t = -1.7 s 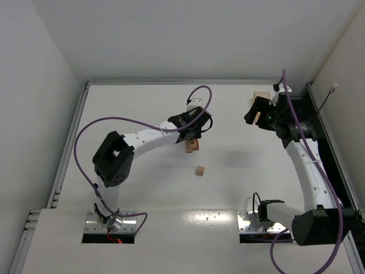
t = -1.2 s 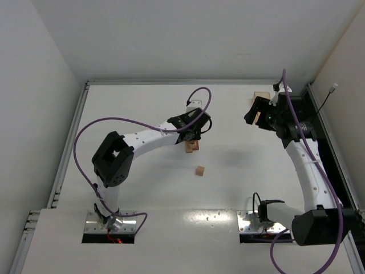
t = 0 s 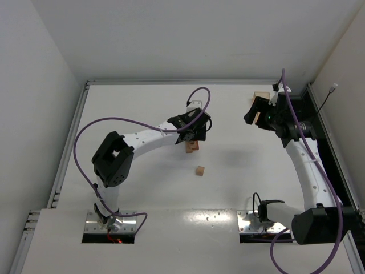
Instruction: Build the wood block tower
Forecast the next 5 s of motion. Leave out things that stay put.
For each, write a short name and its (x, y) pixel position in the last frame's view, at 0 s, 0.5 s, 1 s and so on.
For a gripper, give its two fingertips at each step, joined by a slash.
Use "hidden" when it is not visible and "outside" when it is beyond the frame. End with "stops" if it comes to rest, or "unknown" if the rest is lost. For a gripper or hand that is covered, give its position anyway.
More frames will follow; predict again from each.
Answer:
robot's left gripper: (188, 135)/(200, 136) (196, 118)/(214, 121) (143, 90)/(162, 88) (135, 102)/(155, 101) (135, 102)/(154, 101) (135, 102)/(155, 101) (136, 102)/(155, 101) (134, 119)/(153, 116) (135, 122)/(154, 121) stops
robot's right gripper: (245, 117)/(259, 121) (242, 123)/(255, 126) (223, 129)/(223, 129) (209, 128)/(209, 128) (204, 129)/(205, 129) (198, 130)/(202, 130) (196, 129)/(201, 129) (211, 136)/(214, 136) (199, 176)/(203, 162) (196, 180)/(196, 167) (196, 175)/(197, 163)

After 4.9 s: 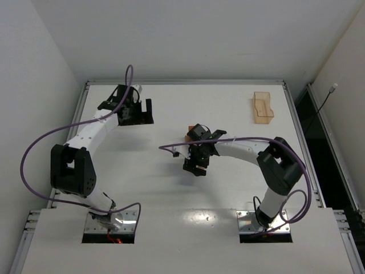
small light wood cube: (200, 171) hidden hidden hidden (192, 125) (193, 127) (193, 128) stops
robot's right gripper: (196, 175)/(197, 163) (199, 172)/(200, 164) (201, 167)/(202, 163) (188, 120)/(192, 118) (190, 125)/(194, 125) (190, 127)/(194, 127) (190, 128)/(194, 128) (190, 130)/(194, 129) (190, 131)/(194, 130) (187, 131)/(197, 130) (189, 128)/(202, 123)

